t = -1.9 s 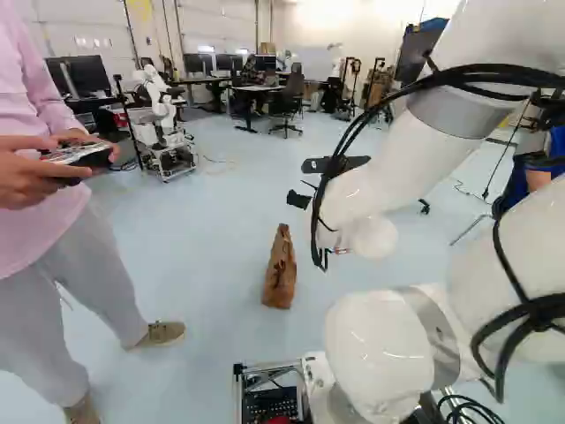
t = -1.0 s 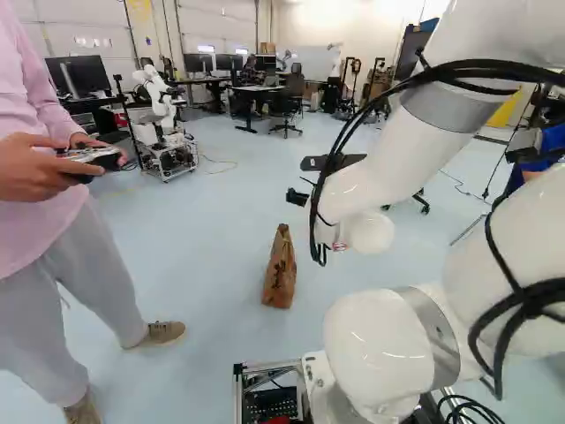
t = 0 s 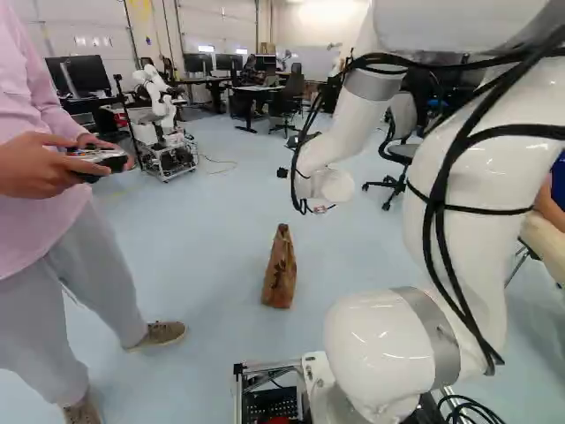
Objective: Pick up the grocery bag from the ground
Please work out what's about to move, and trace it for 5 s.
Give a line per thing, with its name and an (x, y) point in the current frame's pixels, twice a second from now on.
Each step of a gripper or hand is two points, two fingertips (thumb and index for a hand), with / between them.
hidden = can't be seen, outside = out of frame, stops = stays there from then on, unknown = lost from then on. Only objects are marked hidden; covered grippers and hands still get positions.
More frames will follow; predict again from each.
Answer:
robot gripper: (278, 172)/(321, 171) (274, 175)/(310, 174) (272, 182)/(305, 182) (273, 197)/(306, 197) (274, 211)/(308, 212) (276, 226)/(311, 226) (275, 238)/(310, 239) (274, 247)/(308, 249) (275, 254)/(305, 256) (282, 254)/(296, 255) (288, 254)/(292, 254)
human hand on the left: (77, 143)/(110, 171) (79, 144)/(113, 171) (79, 146)/(113, 172) (81, 147)/(115, 173) (86, 145)/(118, 173) (92, 144)/(121, 173) (97, 145)/(123, 174) (96, 151)/(124, 175) (94, 156)/(124, 175) (94, 155)/(124, 176) (109, 151)/(121, 176)
human hand on the right: (93, 146)/(125, 168) (96, 147)/(127, 168) (98, 147)/(127, 171) (103, 147)/(129, 171) (103, 146)/(131, 171) (104, 146)/(133, 171) (105, 147)/(134, 170) (107, 148)/(136, 170) (109, 148)/(138, 170) (109, 148)/(137, 170) (118, 149)/(133, 169)

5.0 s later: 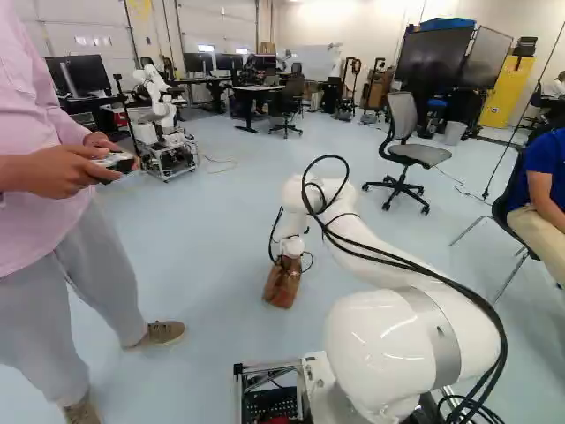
brown paper grocery bag: (285, 269) (289, 264) (291, 254) (291, 243) (293, 233) (293, 222) (293, 213) (294, 205) (295, 199) (297, 196) (300, 195)
robot gripper: (288, 254)/(292, 254) (288, 249)/(292, 249) (289, 239)/(293, 239) (290, 228)/(294, 228) (291, 217)/(295, 217) (291, 206)/(296, 206) (292, 198)/(296, 198) (293, 190)/(297, 190) (294, 184)/(298, 184) (296, 181)/(301, 181) (300, 181)/(304, 181)
human hand on the right: (118, 149)/(133, 169) (117, 148)/(133, 167) (117, 145)/(132, 163) (117, 144)/(131, 163) (117, 144)/(131, 162) (119, 144)/(132, 162) (120, 143)/(133, 162) (122, 142)/(134, 162) (125, 139)/(137, 160) (131, 132)/(143, 155) (124, 128)/(137, 144)

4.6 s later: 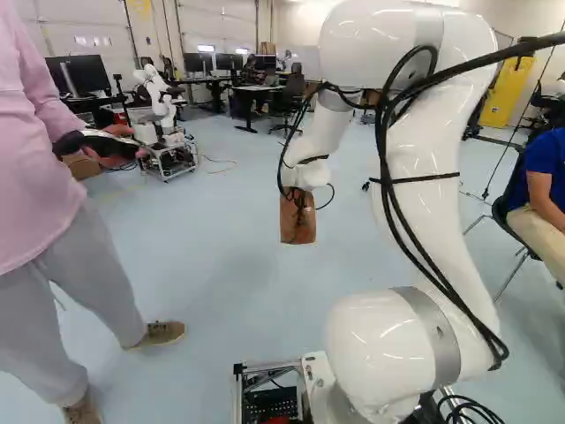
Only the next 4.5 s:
robot gripper: (297, 180)/(301, 180) (300, 181)/(305, 181) (304, 182)/(309, 182) (307, 185)/(312, 185) (309, 188)/(315, 188) stops
human hand on the left: outside outside outside outside outside (188, 194)/(184, 205) (276, 137)/(271, 147) (321, 97)/(321, 111) (365, 99)/(366, 110) (400, 100)/(402, 110)
human hand on the right: (132, 131)/(144, 155) (122, 127)/(135, 142) (111, 124)/(126, 129) (129, 118)/(142, 121) (166, 110)/(175, 115) (196, 104)/(200, 111) outside (305, 96)/(312, 104) (352, 93)/(359, 101) (390, 90)/(397, 99)

